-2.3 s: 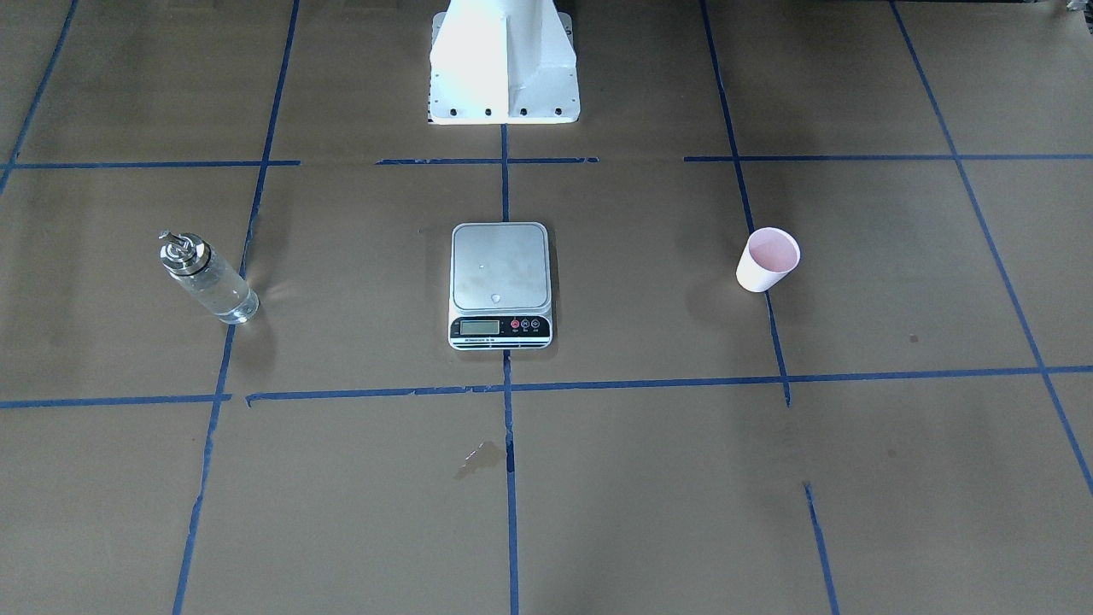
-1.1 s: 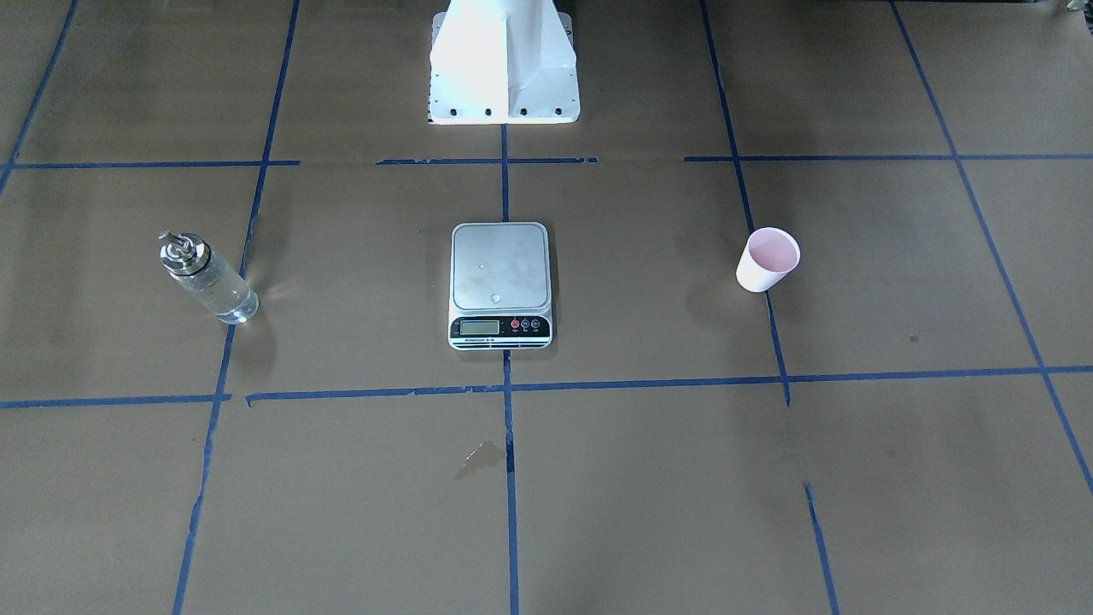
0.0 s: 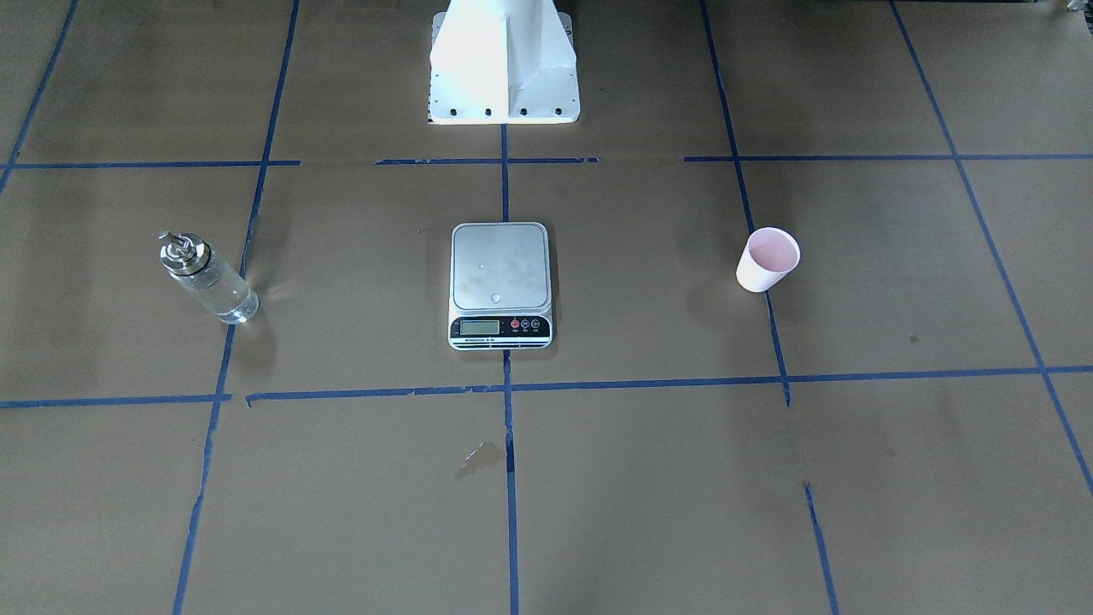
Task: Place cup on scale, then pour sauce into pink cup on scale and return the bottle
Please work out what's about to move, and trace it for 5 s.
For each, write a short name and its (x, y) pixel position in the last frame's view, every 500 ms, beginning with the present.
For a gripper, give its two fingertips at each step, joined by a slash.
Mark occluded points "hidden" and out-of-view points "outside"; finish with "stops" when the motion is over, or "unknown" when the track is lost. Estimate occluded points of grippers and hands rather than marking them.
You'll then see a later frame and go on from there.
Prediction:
pink cup: (767, 260) (767, 260) (767, 260) (767, 260) (767, 260) (767, 260) (758, 259) (741, 258) (650, 250) (552, 242) (499, 238)
robot's left gripper: outside outside (1072, 243)/(1013, 224) (927, 245)/(871, 240) (852, 242)/(799, 240) (821, 247)/(771, 245) (792, 255)/(785, 255) (756, 253)/(755, 253) (589, 223)/(587, 223) (529, 221)/(527, 221) (523, 227)/(522, 227)

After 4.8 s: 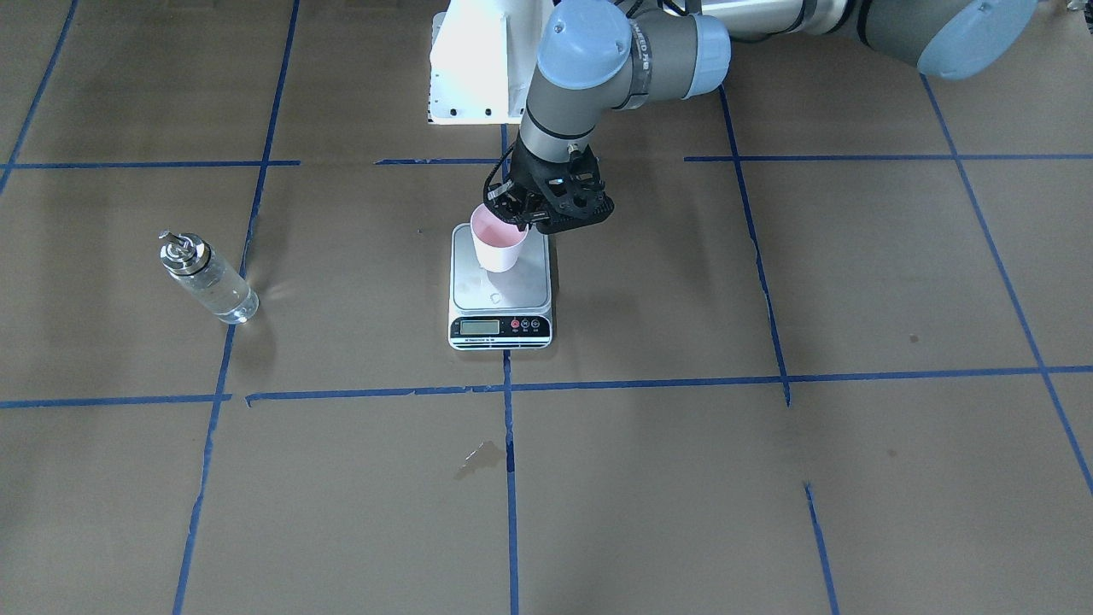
robot's left gripper: (522, 225)/(521, 226) (525, 228)/(523, 229) (528, 228)/(520, 230) (531, 208)/(497, 212) (567, 210)/(529, 213) (610, 229)/(573, 233) (693, 257)/(651, 257) (800, 286)/(752, 282) (910, 304)/(857, 297) (932, 306)/(877, 300) (932, 306)/(876, 299)
robot's right gripper: outside outside outside outside (16, 158)/outside (161, 171)/(98, 200) (253, 196)/(190, 212) (253, 220)/(188, 225) (254, 238)/(188, 241) (257, 257)/(191, 258) (253, 280)/(188, 279)

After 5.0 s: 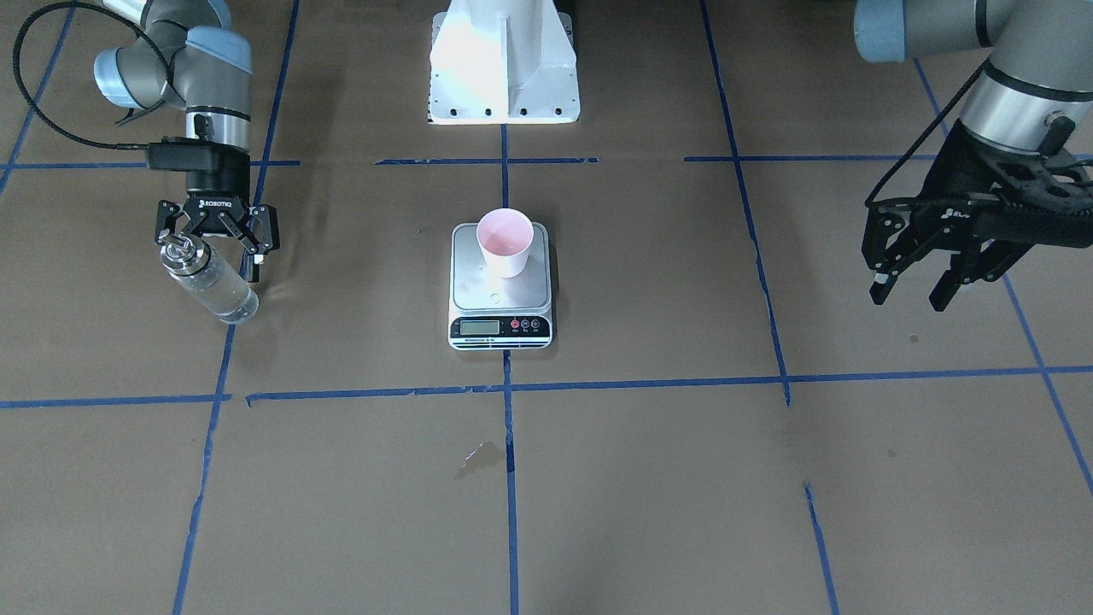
clear glass bottle with metal spout: (210, 280) (210, 280) (234, 277) (260, 273) (283, 270) (316, 266) (361, 261) (391, 256) (398, 251) stops
robot's right gripper: (252, 282)/(188, 280) (243, 296)/(179, 294) (242, 301)/(190, 301) (264, 298)/(214, 301) (320, 294)/(269, 300) (359, 285)/(308, 290) (387, 283)/(340, 288) (411, 281)/(369, 282) (407, 272)/(380, 269) (397, 267)/(385, 259) (395, 266)/(390, 255)

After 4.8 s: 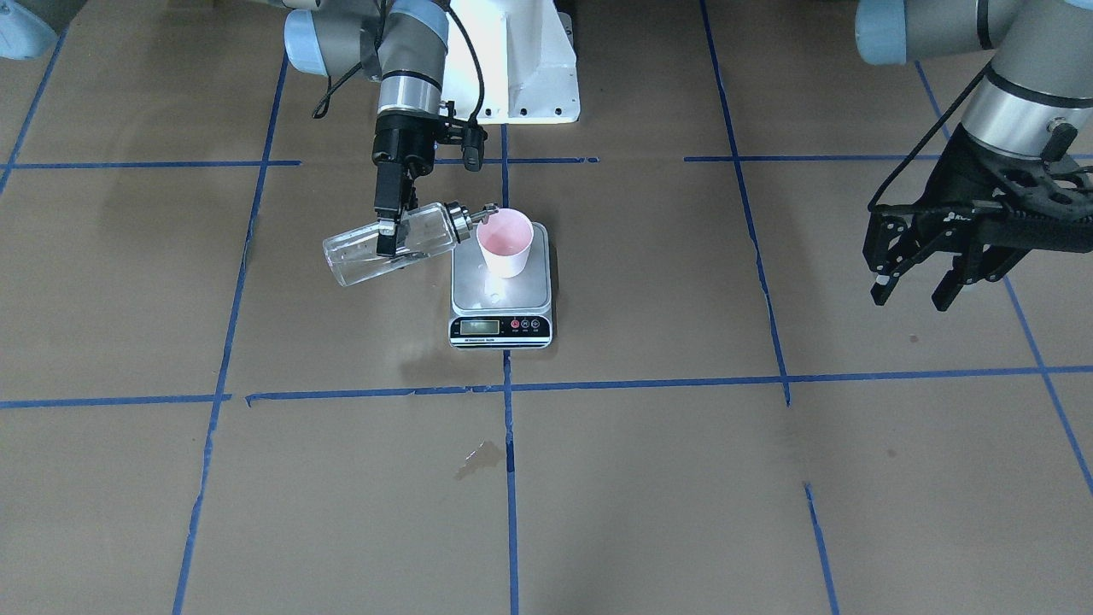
clear glass bottle with metal spout: (398, 243) (396, 243) (394, 243) (391, 243) (386, 243) (374, 239) (355, 234) (297, 231) (231, 235) (231, 241) (232, 247)
robot's right gripper: (396, 267)/(387, 257) (392, 268)/(390, 256) (385, 269)/(389, 255) (377, 267)/(389, 252) (379, 269)/(378, 253) (409, 266)/(379, 257) (415, 258)/(368, 259) (317, 258)/(267, 262) (257, 258)/(209, 263) (258, 263)/(211, 267) (262, 272)/(216, 275)

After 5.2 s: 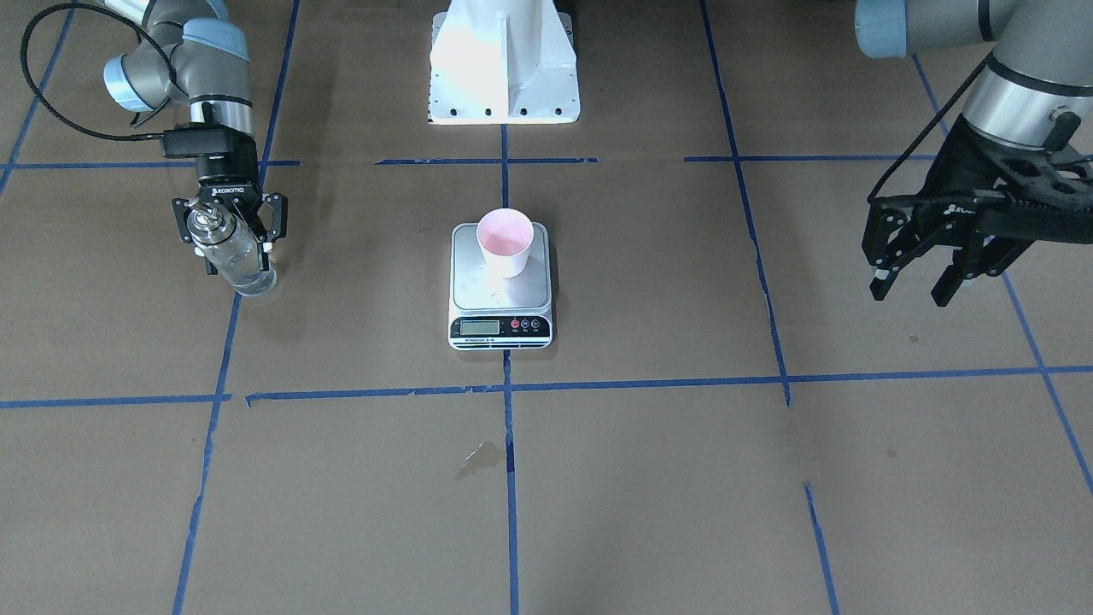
robot's left gripper: (934, 301)/(876, 295) (935, 300)/(877, 294) (936, 297)/(878, 291) (936, 296)/(877, 290) (936, 297)/(878, 291) (945, 296)/(887, 291) (992, 296)/(933, 286) outside/(1041, 279) outside outside outside
robot's right gripper: (262, 272)/(217, 276) (266, 272)/(220, 276) (272, 269)/(213, 273) (273, 256)/(210, 262) (258, 232)/(197, 242) (236, 221)/(175, 232) (177, 218)/(114, 229) (121, 251)/(50, 261) (30, 326)/outside outside outside

